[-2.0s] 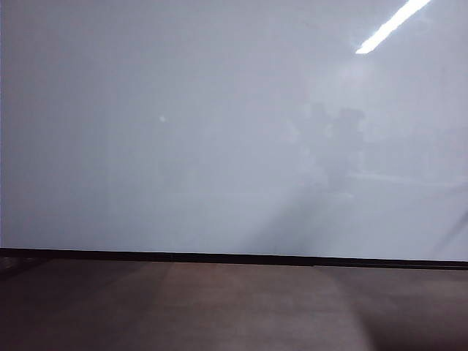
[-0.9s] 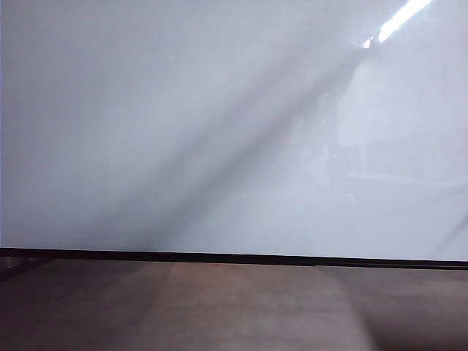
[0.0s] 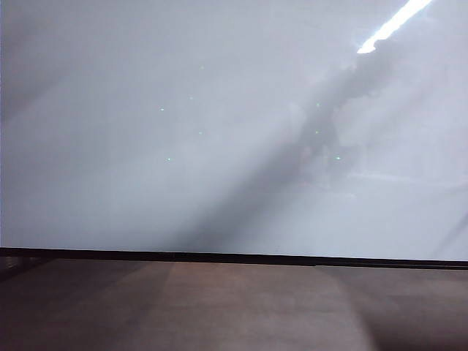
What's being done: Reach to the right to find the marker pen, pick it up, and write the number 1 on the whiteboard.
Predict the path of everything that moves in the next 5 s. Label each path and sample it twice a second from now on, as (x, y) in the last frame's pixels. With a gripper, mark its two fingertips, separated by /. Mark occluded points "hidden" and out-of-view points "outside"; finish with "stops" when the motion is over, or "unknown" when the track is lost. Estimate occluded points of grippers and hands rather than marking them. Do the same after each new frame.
robot's left gripper: outside outside (304, 43)/(304, 43) (317, 57)/(317, 57) (341, 84)/(341, 84) (340, 93)/(340, 93) (339, 100)/(339, 100) (335, 100)/(335, 100) outside outside outside

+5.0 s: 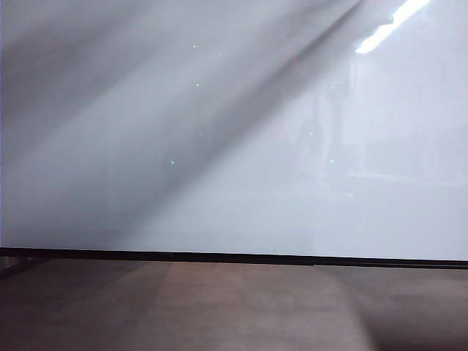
marker pen: hidden hidden hidden (392, 2) (397, 5) (410, 18) (412, 17) hidden hidden hidden hidden
robot's right gripper: outside outside outside outside outside (414, 10)/(419, 9) (415, 6)/(420, 5) outside outside outside outside

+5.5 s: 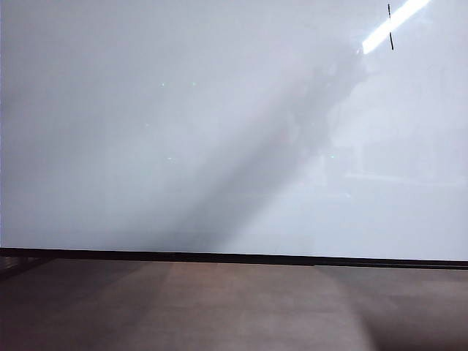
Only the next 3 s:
robot's left gripper: outside (71, 28)/(71, 28) (120, 142)/(120, 142) (119, 201)/(119, 201) (114, 241)/(114, 241) (32, 157)/(32, 157) outside

